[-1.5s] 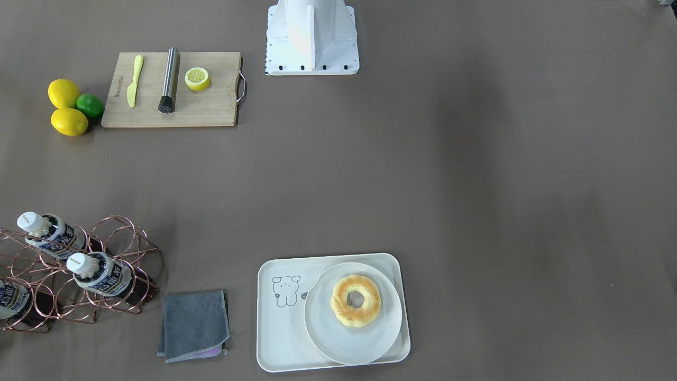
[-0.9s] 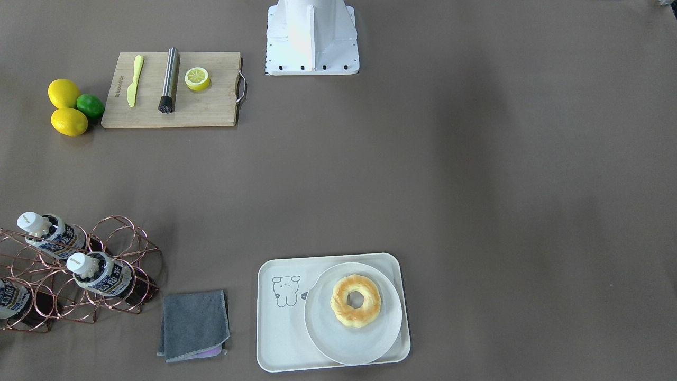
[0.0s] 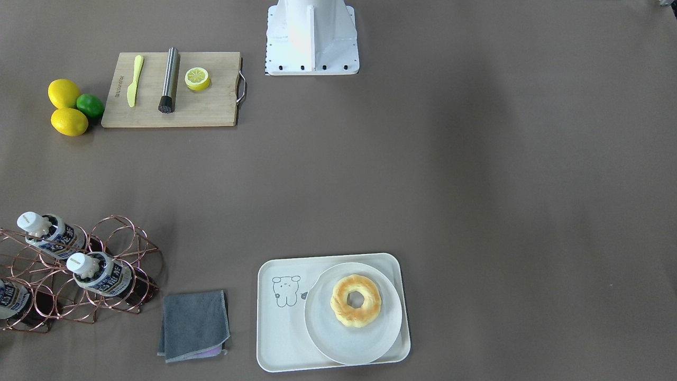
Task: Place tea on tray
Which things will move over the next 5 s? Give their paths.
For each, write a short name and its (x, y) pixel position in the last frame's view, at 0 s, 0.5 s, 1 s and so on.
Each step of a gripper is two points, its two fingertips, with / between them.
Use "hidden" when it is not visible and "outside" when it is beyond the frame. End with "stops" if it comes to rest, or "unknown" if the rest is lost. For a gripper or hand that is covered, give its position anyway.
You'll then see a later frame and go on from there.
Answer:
robot's left gripper: outside outside outside outside outside/(672, 129) outside/(661, 132) stops
robot's right gripper: outside outside outside outside outside outside (27, 198)/outside (44, 222)/outside (43, 226)/(6, 227) (44, 226)/(15, 228) (47, 225)/(27, 226)

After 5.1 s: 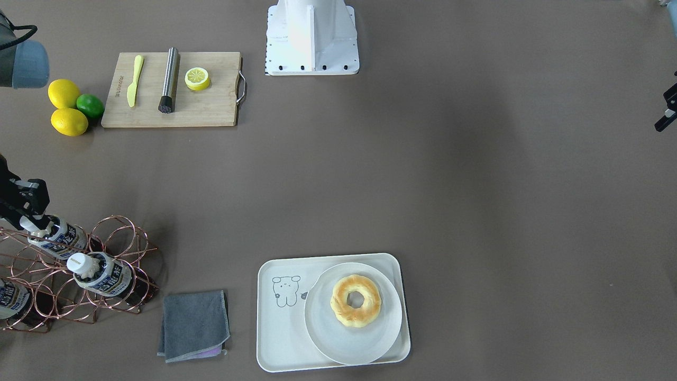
dark tea bottle with white cap: (65, 239) (54, 234) (51, 224) (107, 181) (170, 148) (254, 146) (330, 144) (331, 150) stops
robot's left gripper: outside/(658, 130) outside/(657, 131) outside/(651, 132) outside/(647, 133) outside/(642, 136) outside/(634, 138) (676, 160)/(630, 138) (674, 160)/(629, 138) (674, 162)/(629, 139) (671, 164)/(624, 141) (559, 164)/(516, 141)
robot's right gripper: (47, 225)/(28, 226) (32, 222)/(13, 223) (6, 203)/outside (20, 156)/outside (163, 118)/(144, 116) (291, 110)/(274, 105) (333, 125)/(318, 121) (334, 130)/(320, 126) (335, 133)/(317, 128) (338, 134)/(295, 123) (230, 146)/(185, 137)

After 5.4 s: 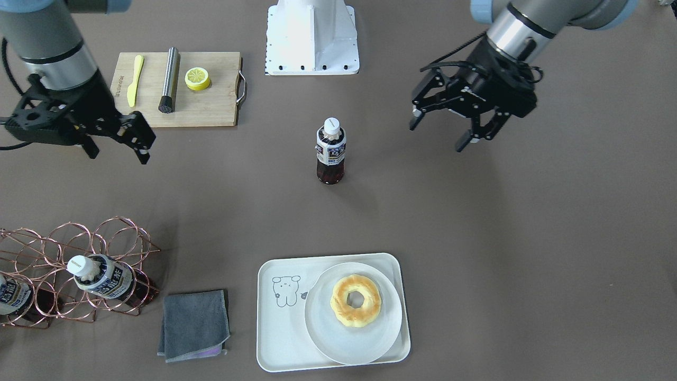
dark tea bottle with white cap: (331, 153) (331, 153) (331, 153) (331, 153) (331, 153) (331, 153) (331, 153) (331, 153) (331, 153) (312, 172) (291, 192)
robot's left gripper: (456, 150)/(413, 129) (382, 116)/(337, 103) (353, 111)/(309, 105) (348, 116)/(306, 112) (348, 123)/(308, 120) (342, 135)/(307, 132) (346, 139)/(312, 136) (346, 138)/(315, 136) (341, 138)/(321, 137) (339, 136)/(324, 135) (322, 161)/(304, 160)
robot's right gripper: (147, 161)/(101, 156) (54, 156)/(7, 157) outside outside stops

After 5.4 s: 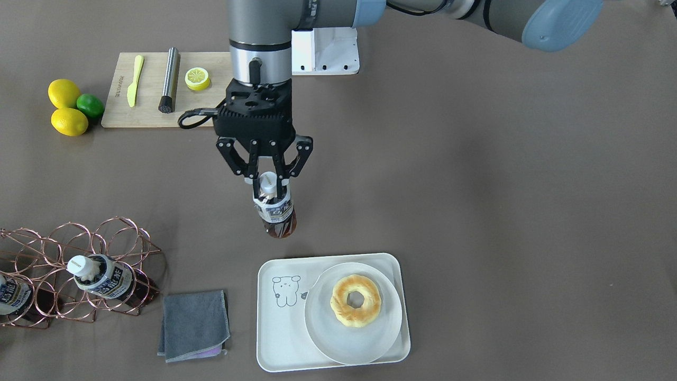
dark tea bottle with white cap: (275, 207) (263, 260) (269, 278) (276, 294) (279, 297) stops
robot's left gripper: (280, 197)/(261, 197) (262, 258)/(241, 257) (261, 294)/(241, 293) (270, 301)/(251, 300) (275, 300)/(257, 298) (288, 303)/(250, 298) (359, 305)/(299, 295) (531, 259)/(476, 244) outside/(656, 205) outside outside

